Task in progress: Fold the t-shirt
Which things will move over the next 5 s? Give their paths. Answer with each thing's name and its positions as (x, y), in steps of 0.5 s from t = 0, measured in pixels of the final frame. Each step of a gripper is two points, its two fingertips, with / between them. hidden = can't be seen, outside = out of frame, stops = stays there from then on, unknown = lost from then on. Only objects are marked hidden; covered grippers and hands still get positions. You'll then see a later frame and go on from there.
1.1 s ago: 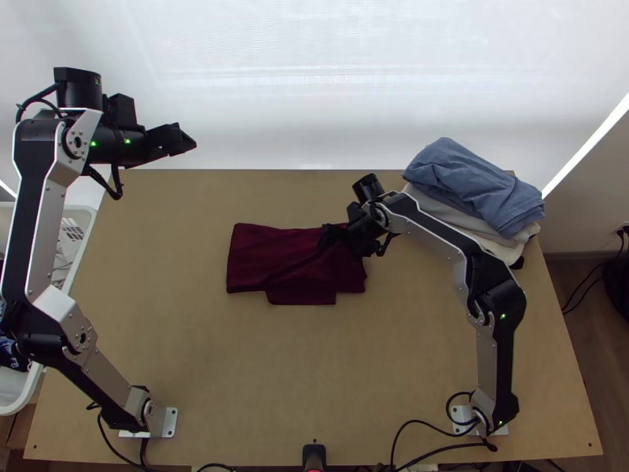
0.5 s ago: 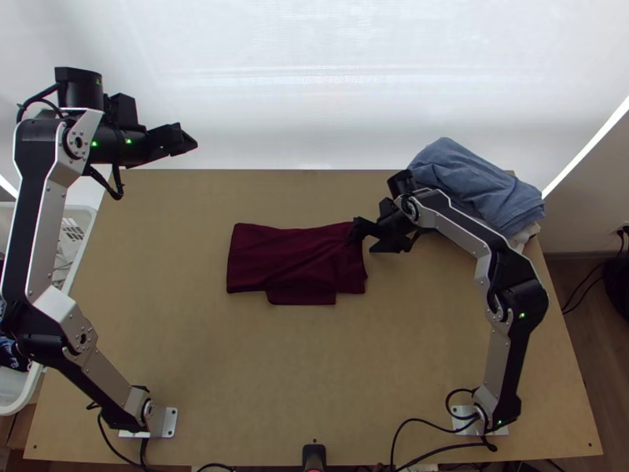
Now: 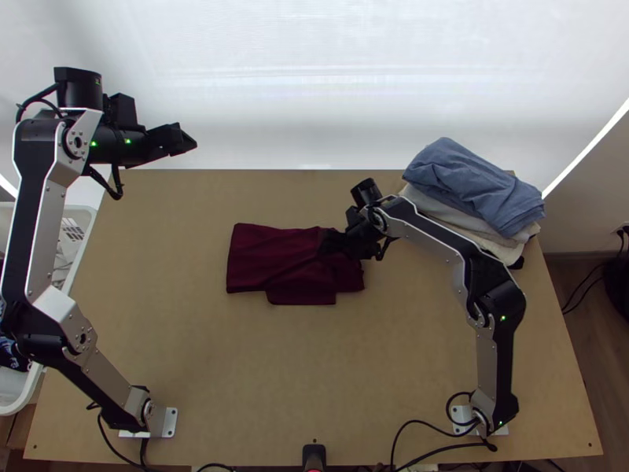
maroon t-shirt: (296, 262) (344, 206) (392, 151) (425, 106) (433, 101) (445, 112) (455, 135) (465, 157) (476, 173) (479, 180) (478, 180)
robot's right gripper: (329, 254)/(329, 254) (337, 230)/(337, 230) (387, 130)/(387, 130) (446, 61)/(446, 61) (454, 57)/(454, 57) (471, 50)/(471, 50) (484, 91)/(484, 91) (504, 129)/(504, 129) (532, 166)/(532, 166) (611, 152)/(611, 152) (563, 133)/(563, 133)

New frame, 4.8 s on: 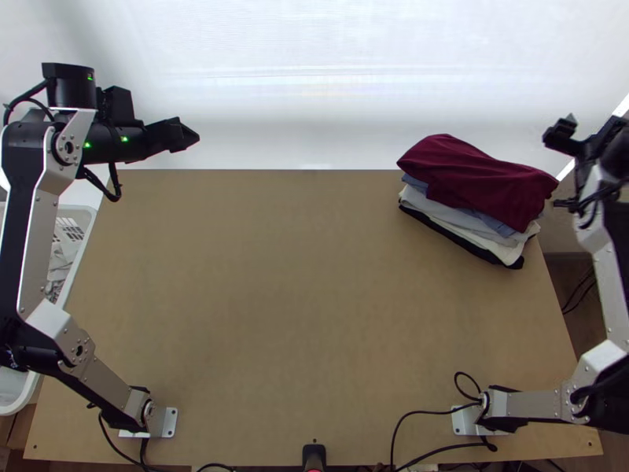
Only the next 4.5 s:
robot's left gripper: (185, 139)/(185, 139) (173, 135)/(173, 135) (171, 134)/(171, 134) (150, 125)/(150, 125) (95, 101)/(95, 101) (20, 78)/(20, 78) outside (61, 258)/(61, 258) (107, 279)/(107, 279) (116, 289)/(116, 289)
robot's right gripper: (589, 117)/(589, 117) (534, 163)/(534, 163) (541, 159)/(541, 159) (498, 97)/(498, 97) (482, 135)/(482, 135) outside outside (545, 268)/(545, 268) (486, 274)/(486, 274) (491, 282)/(491, 282)

